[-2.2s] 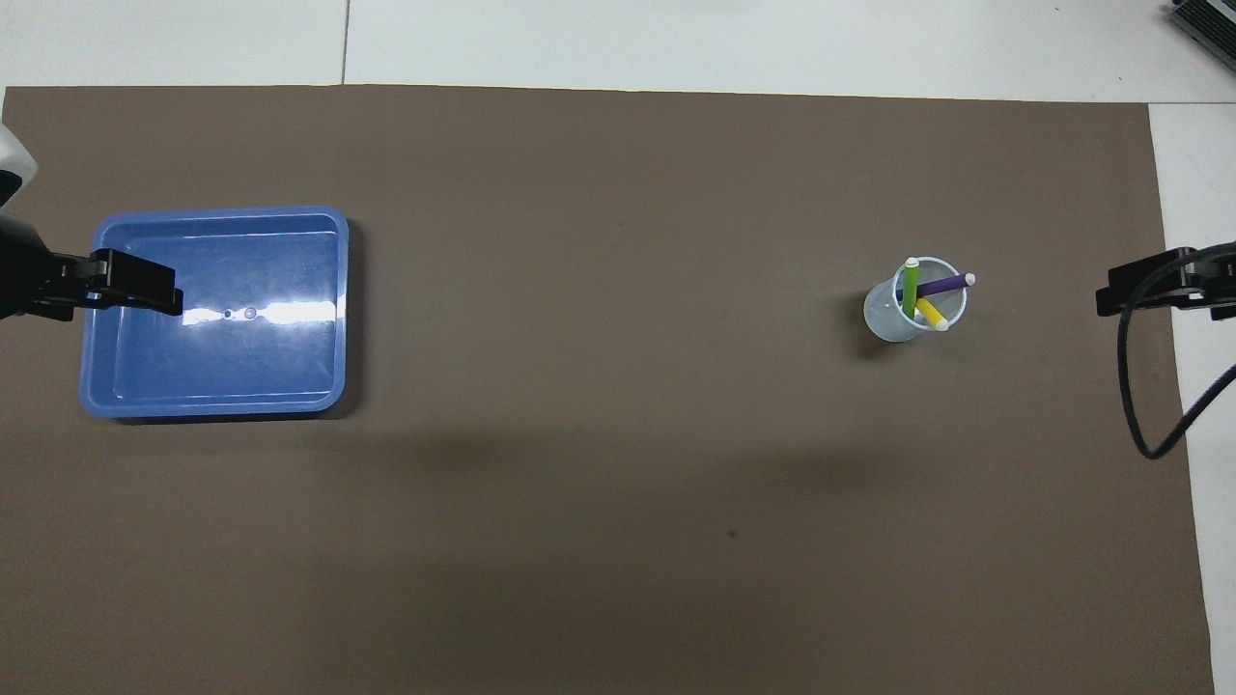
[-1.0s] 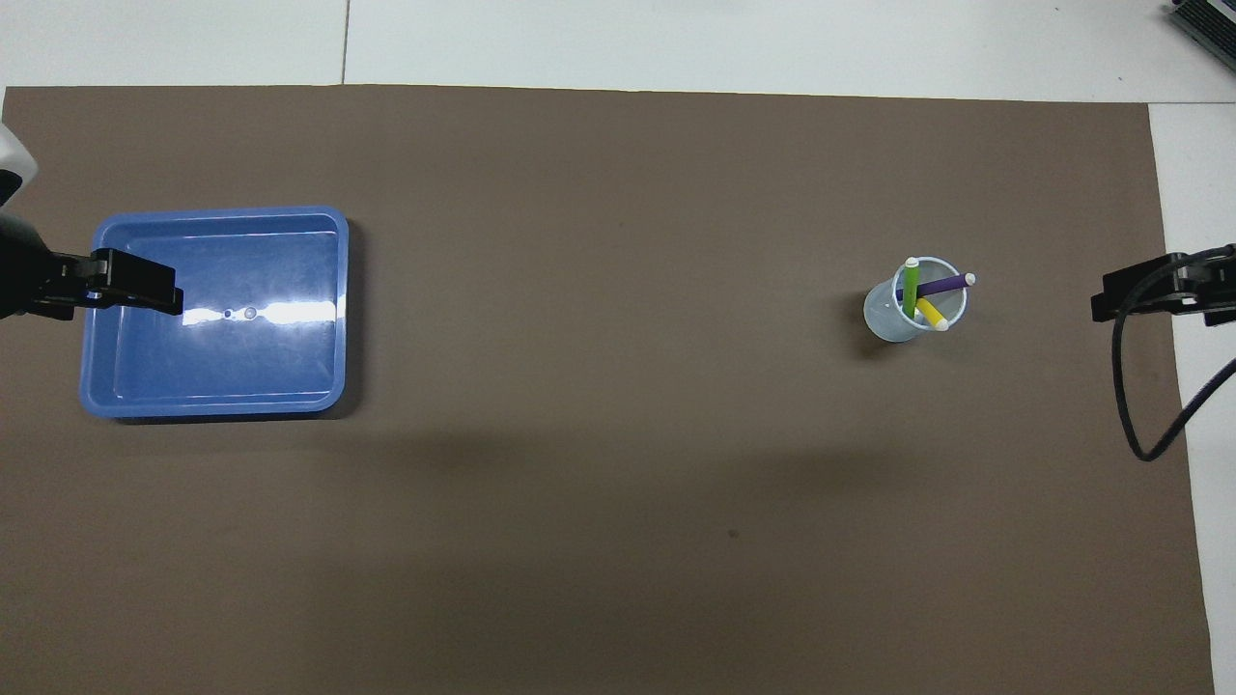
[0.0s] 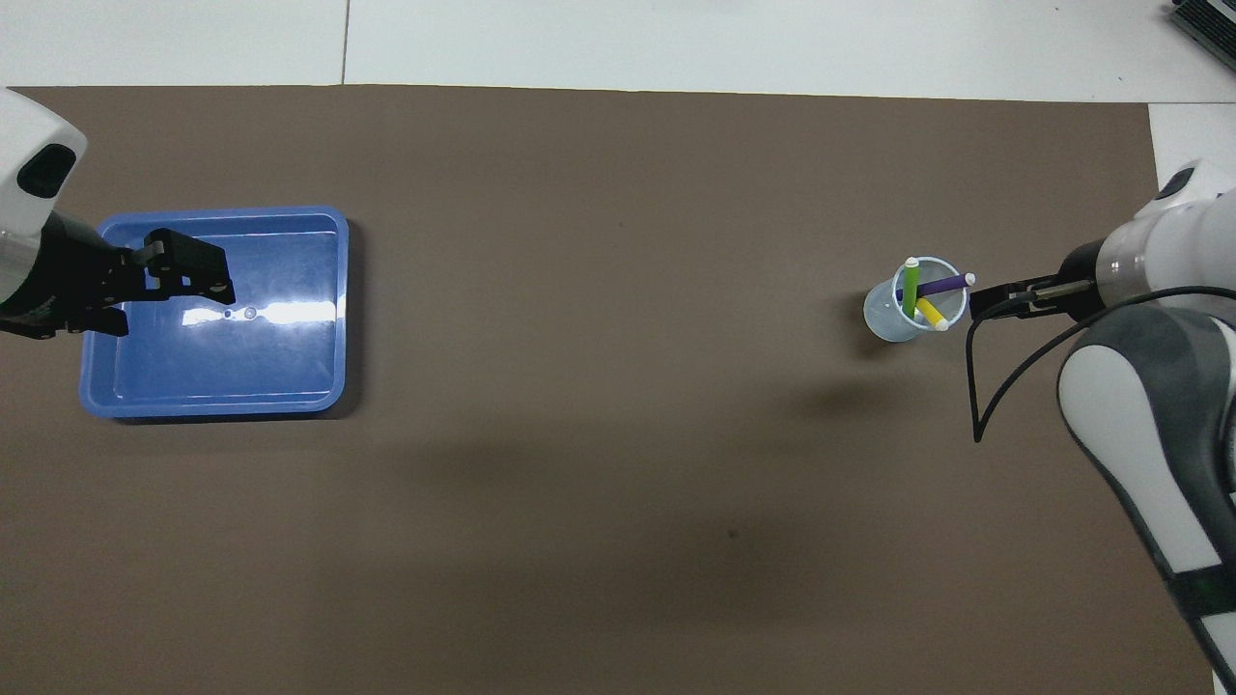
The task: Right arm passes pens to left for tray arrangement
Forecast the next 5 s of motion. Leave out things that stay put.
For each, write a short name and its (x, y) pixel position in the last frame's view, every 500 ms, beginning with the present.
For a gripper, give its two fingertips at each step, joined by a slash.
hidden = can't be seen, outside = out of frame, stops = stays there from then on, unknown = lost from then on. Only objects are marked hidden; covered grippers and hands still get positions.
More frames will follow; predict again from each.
yellow pen: (925, 309) (925, 309) (925, 309) (924, 308) (917, 305) (918, 303) (940, 298) (971, 303) (944, 274) (843, 290) (827, 318)
purple pen: (937, 288) (937, 288) (937, 288) (932, 289) (904, 294) (909, 278) (918, 276) (932, 292) (933, 293) hidden hidden
robot's left gripper: (222, 291)/(122, 321) (242, 287)/(145, 331) (305, 288)/(220, 355) (353, 306)/(283, 385) (430, 314)/(387, 405) (499, 340)/(468, 433) (543, 333)/(530, 429) (598, 315)/(607, 414) (665, 300)/(684, 398) (736, 255)/(758, 355) (756, 253)/(777, 350)
robot's right gripper: (1049, 300)/(976, 309) (979, 288)/(925, 300) (954, 307)/(910, 317) (945, 310)/(917, 317) (938, 312)/(925, 315) (942, 313)/(929, 316) (975, 308)/(962, 311) (1018, 312)/(1003, 315) (987, 278)/(974, 275) (888, 299)/(875, 295) (871, 325)/(858, 323)

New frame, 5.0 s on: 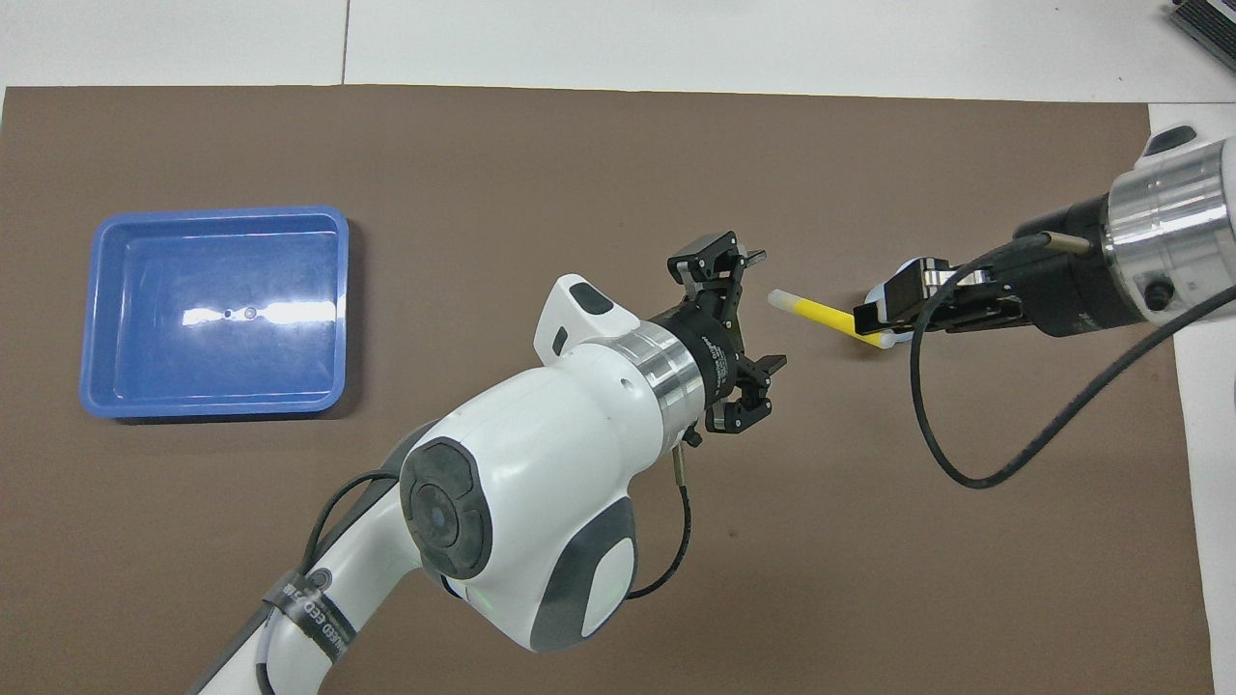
yellow pen: (828, 317) (813, 338) (809, 343) (811, 344) (801, 353) (806, 359) (807, 359) (807, 359) (806, 358) (804, 355) (799, 370)
robot's left gripper: (756, 253)/(777, 350) (758, 255)/(778, 350) (769, 272)/(782, 333) (773, 291)/(782, 340) (776, 301)/(783, 348) (781, 327)/(783, 347) (782, 329)/(784, 347) (782, 329)/(784, 347) (779, 324)/(780, 343) (778, 322)/(780, 341) (778, 334)/(777, 353)
robot's right gripper: (872, 323)/(858, 321) (853, 344)/(840, 343) (847, 348)/(834, 347) (847, 348)/(834, 347) (834, 355)/(820, 354) (841, 358)/(828, 357) (843, 360)/(829, 359) (843, 359)/(830, 359) (863, 363)/(830, 361) (933, 357)/(855, 349) (1109, 314)/(1021, 314)

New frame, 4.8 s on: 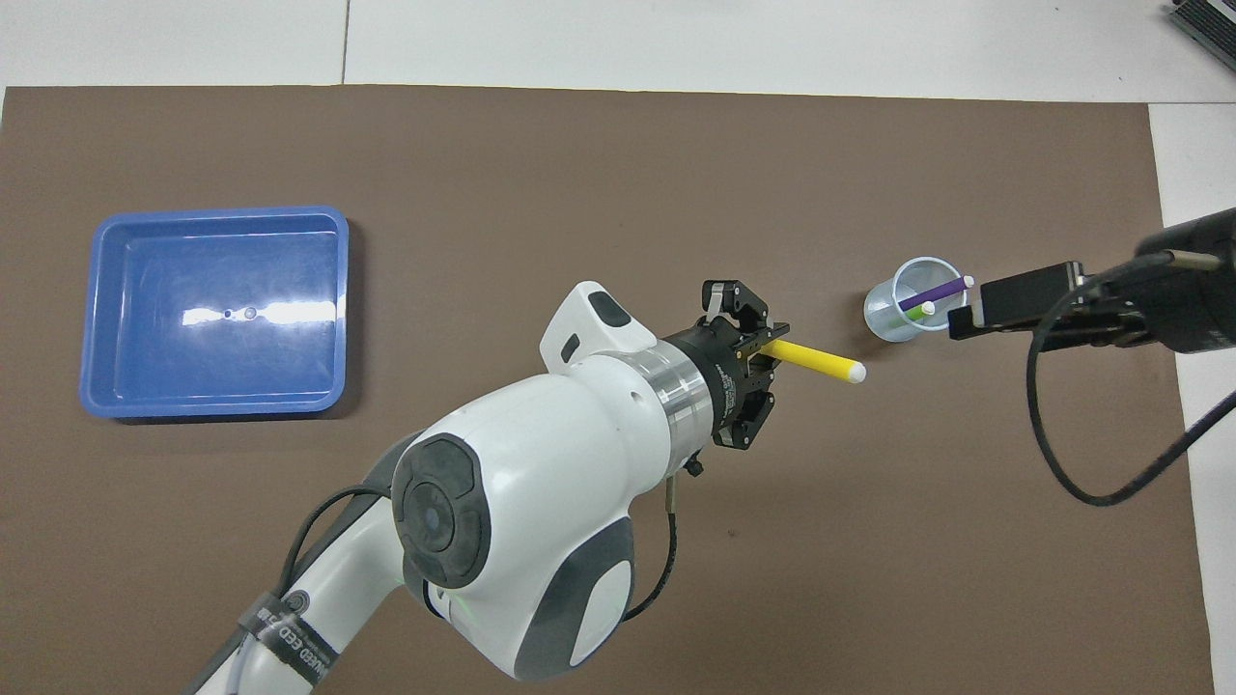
yellow pen: (805, 357) (789, 382) (691, 385) (549, 378) (356, 347) (205, 338) (126, 324) (109, 307) (98, 290) (120, 289) (134, 293)
robot's left gripper: (780, 324)/(781, 343) (764, 347)/(761, 366) (681, 349)/(675, 366) (551, 343)/(540, 357) (365, 309)/(352, 319) (228, 296)/(213, 303) (148, 286)/(133, 289) (101, 262)/(85, 263) (114, 256)/(99, 256) (146, 263)/(132, 264) (151, 266)/(137, 267)
robot's right gripper: (1035, 338)/(956, 327) (1119, 291)/(1033, 298) (1073, 278)/(992, 287) (1082, 272)/(1004, 284) (1146, 265)/(1063, 271) (1178, 258)/(1092, 255) (1184, 259)/(1097, 252) (1187, 261)/(1100, 254) (1196, 261)/(1109, 252) (1210, 263)/(1123, 253) (1209, 263)/(1122, 253)

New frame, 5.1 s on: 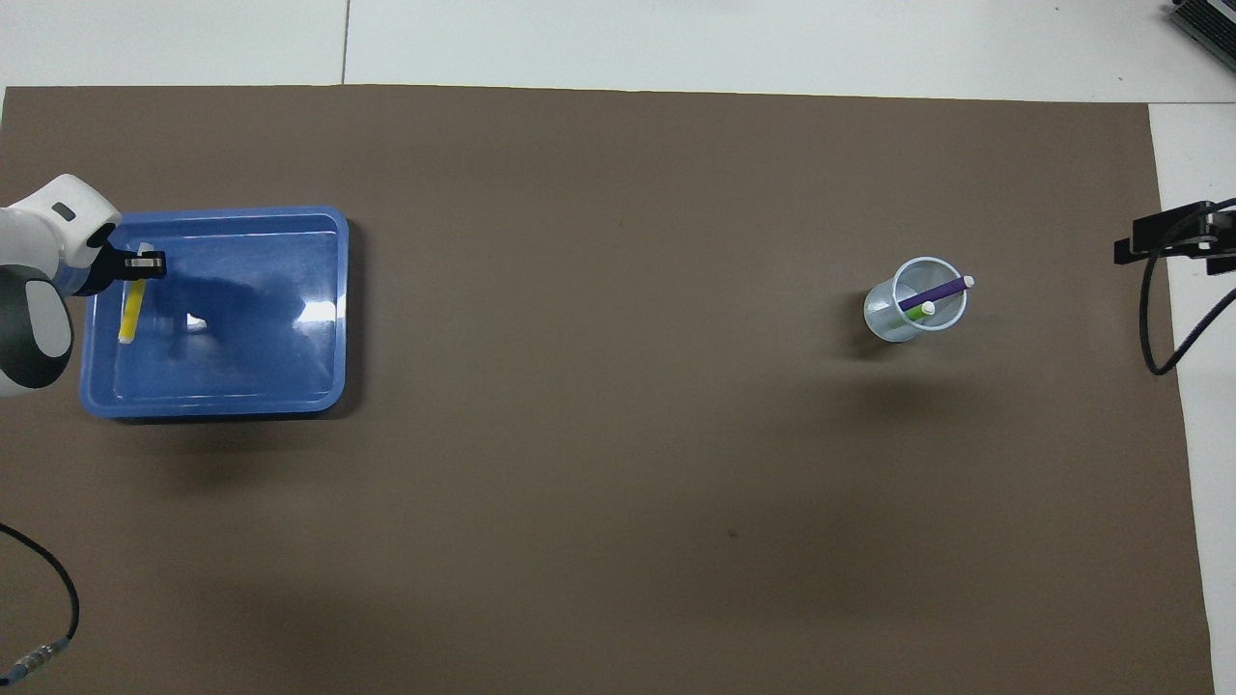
yellow pen: (135, 293) (168, 301) (168, 301) (168, 301) (168, 301) (168, 301) (168, 301) (168, 301) hidden hidden hidden
robot's left gripper: (153, 268)/(139, 268) (161, 267)/(132, 269) (175, 265)/(104, 270) (153, 250)/(77, 254) (156, 243)/(78, 256) (171, 247)/(95, 276) (285, 246)/(218, 301) (339, 263)/(284, 340) (436, 289)/(392, 375) (483, 283)/(455, 375) (528, 280)/(513, 374)
robot's right gripper: (1209, 263)/(1122, 253) (1209, 263)/(1122, 253) (1204, 262)/(1117, 253) (1205, 261)/(1117, 252) (1169, 257)/(1089, 250) (1059, 239)/(997, 235) (975, 247)/(928, 243) (947, 273)/(907, 270) (927, 295)/(890, 293) (933, 301)/(896, 298) (970, 285)/(932, 283)

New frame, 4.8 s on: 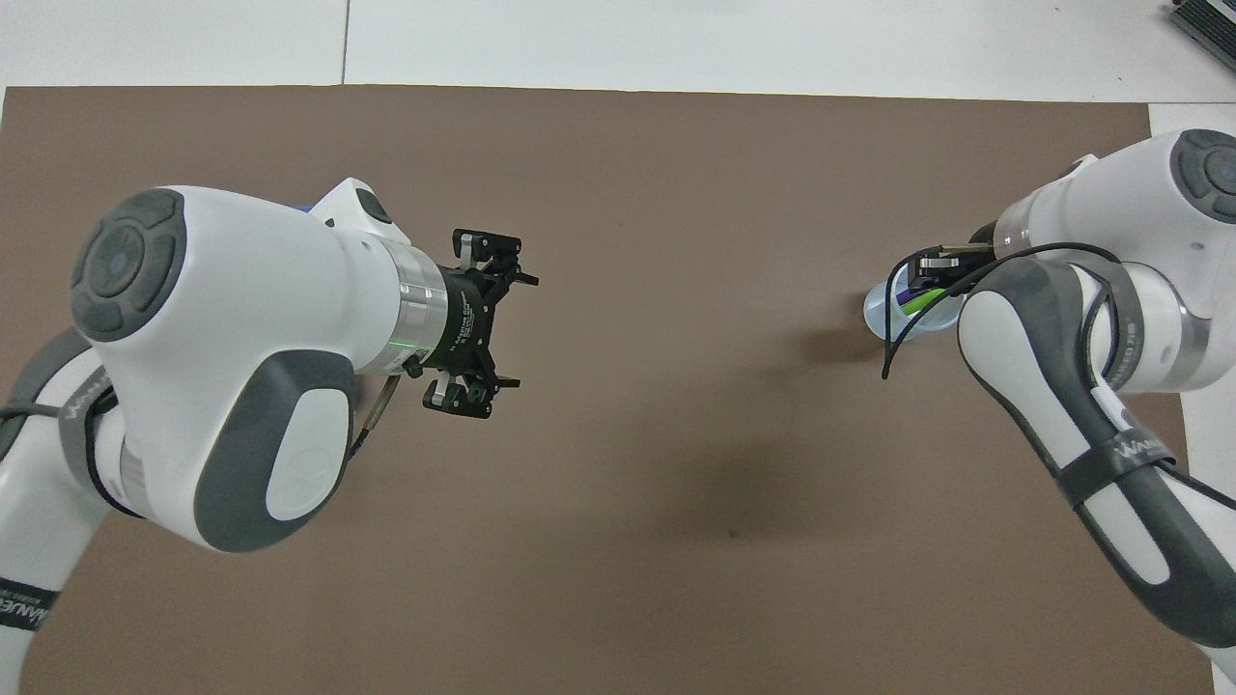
robot's left gripper: (527, 280)/(511, 374) (527, 272)/(516, 367) (528, 261)/(523, 357) (527, 259)/(524, 355) (527, 258)/(525, 354) (527, 258)/(525, 354) (526, 255)/(526, 351) (526, 254)/(526, 351) (526, 254)/(526, 351) (527, 254)/(527, 351) (537, 253)/(539, 350)
robot's right gripper: (952, 287)/(914, 285) (1001, 280)/(963, 279) (1006, 271)/(971, 271) (1002, 265)/(973, 283) (996, 263)/(971, 286) (984, 264)/(962, 283) (978, 267)/(959, 282) (970, 269)/(952, 283) (965, 270)/(953, 280) stops

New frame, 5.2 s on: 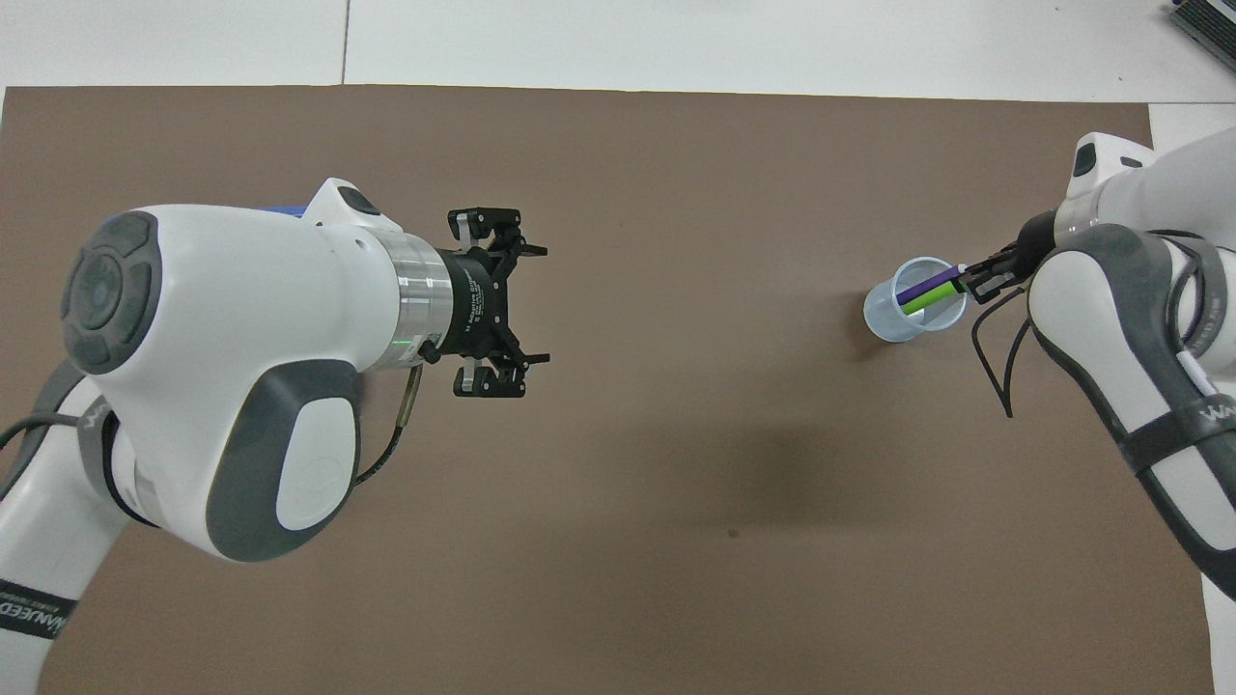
green pen: (929, 297) (931, 296) (940, 295) (991, 279) (989, 232) (946, 189) (894, 166) (872, 170) (843, 162) (808, 170) (787, 184)
robot's left gripper: (536, 251)/(539, 349) (538, 240)/(546, 338) (563, 235)/(575, 335) (582, 224)/(600, 325) (603, 221)/(629, 321) (619, 214)/(650, 313) (642, 195)/(675, 290) (704, 177)/(734, 275) (749, 173)/(776, 267) (775, 161)/(800, 251) (779, 165)/(799, 239)
robot's right gripper: (968, 276)/(958, 283) (974, 272)/(963, 278) (986, 271)/(975, 278) (1050, 257)/(1037, 264) (1061, 216)/(1045, 218) (1019, 184)/(1004, 180) (966, 166)/(950, 160) (943, 170)/(927, 163) (909, 165)/(893, 157) (867, 173)/(851, 166) (852, 189)/(836, 182)

